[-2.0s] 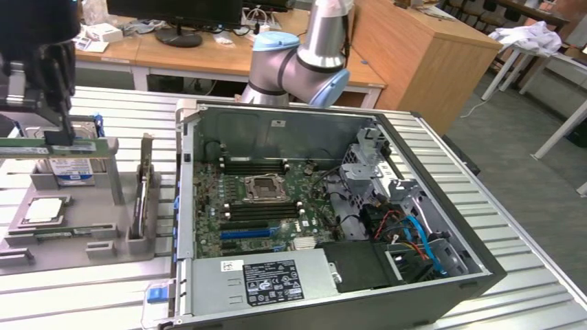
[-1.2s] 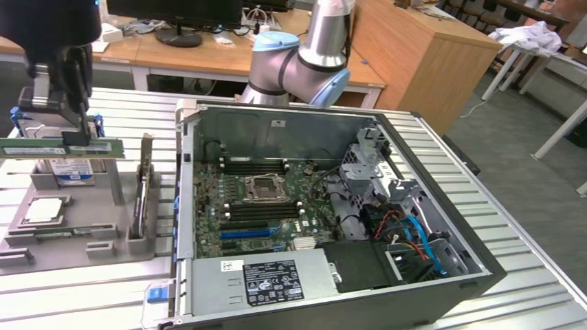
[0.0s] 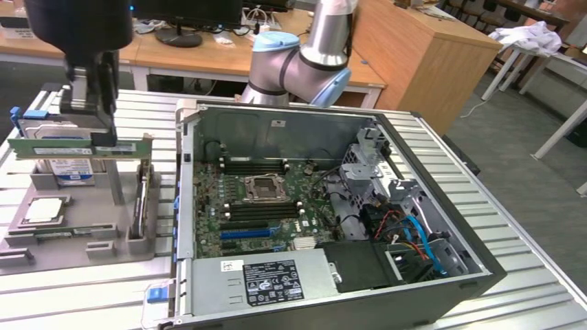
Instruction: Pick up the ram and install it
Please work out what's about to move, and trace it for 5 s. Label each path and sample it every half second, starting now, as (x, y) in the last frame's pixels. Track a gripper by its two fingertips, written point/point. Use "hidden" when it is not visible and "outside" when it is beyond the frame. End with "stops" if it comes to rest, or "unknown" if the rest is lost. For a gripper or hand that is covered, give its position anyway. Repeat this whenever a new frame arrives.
green RAM stick: (82, 149) (93, 149) (105, 149) (118, 150) (132, 150) (146, 150) (162, 151) (178, 151) (194, 151) (209, 152) (223, 152)
black robot gripper: (104, 147)/(106, 142) (116, 147)/(118, 142) (128, 147)/(130, 142) (141, 147)/(143, 142) (155, 147)/(156, 143) (169, 148)/(170, 143) (184, 148)/(185, 144) (199, 148)/(200, 144) (216, 148)/(216, 144) (230, 149)/(231, 144) (245, 149)/(245, 145)

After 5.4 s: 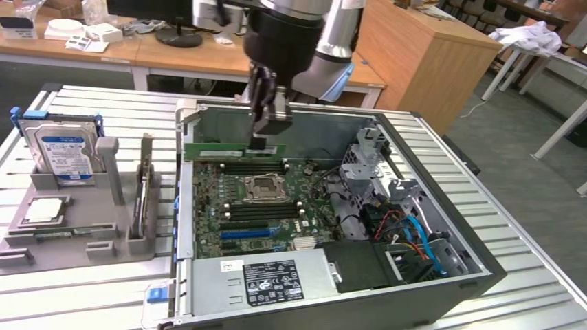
green RAM stick: (235, 152) (249, 153) (264, 153) (279, 153) (287, 153) (292, 153) stops
black robot gripper: (257, 149)/(257, 145) (272, 150)/(272, 145) (287, 150)/(286, 146) (300, 150)/(299, 146) (308, 150)/(307, 146) (313, 150)/(312, 146) stops

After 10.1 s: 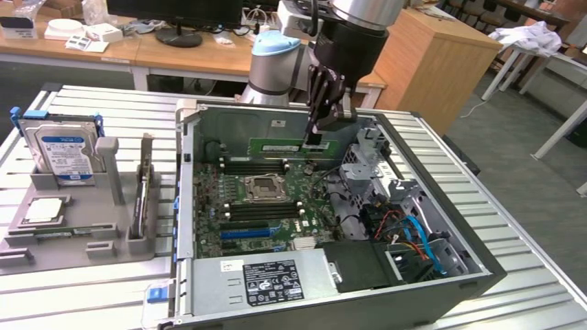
green RAM stick: (293, 148) (292, 145) (291, 143) (290, 140) (289, 138) (288, 137) (288, 137) (288, 138) (287, 141) stops
black robot gripper: (313, 145)/(312, 140) (312, 142)/(311, 138) (311, 140)/(310, 135) (309, 138)/(308, 133) (308, 135)/(307, 131) (307, 134)/(306, 130) (307, 134)/(306, 131) (307, 135)/(306, 132) (306, 138)/(305, 134) stops

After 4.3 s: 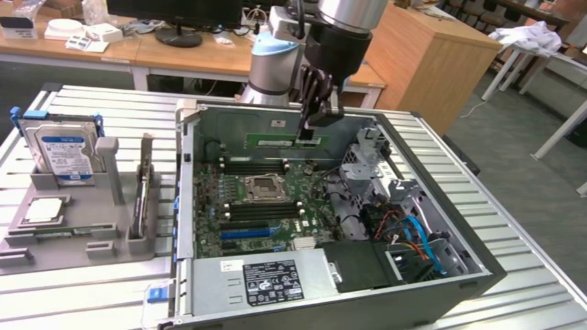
green RAM stick: (286, 142) (285, 144) (285, 146) (284, 147) (283, 149) (283, 150) (282, 152) (282, 154) (281, 156) (280, 158) (280, 161)
black robot gripper: (305, 140)/(305, 136) (305, 142)/(304, 138) (304, 143)/(303, 139) (303, 145)/(302, 141) (303, 147)/(302, 142) (303, 148)/(302, 144) (302, 150)/(301, 146) (302, 152)/(301, 148) (300, 154)/(300, 150) (300, 156)/(299, 152) (299, 159)/(298, 155)

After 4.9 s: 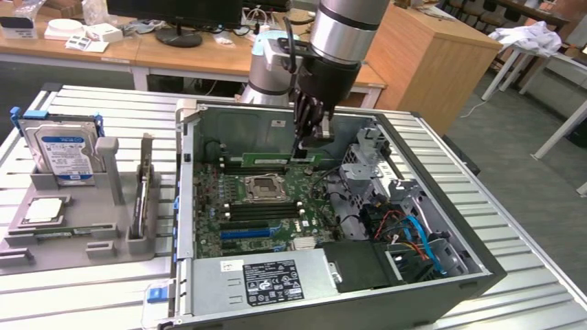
green RAM stick: (280, 160) (279, 163) (279, 165) (278, 166) (277, 167) (277, 167) (277, 167) (277, 167) (277, 168) stops
black robot gripper: (299, 159)/(298, 154) (298, 161)/(297, 157) (298, 163)/(297, 159) (297, 164)/(296, 160) (296, 165)/(295, 161) (295, 165)/(294, 161) (295, 165)/(294, 161) (295, 165)/(294, 161) (295, 166)/(294, 162) stops

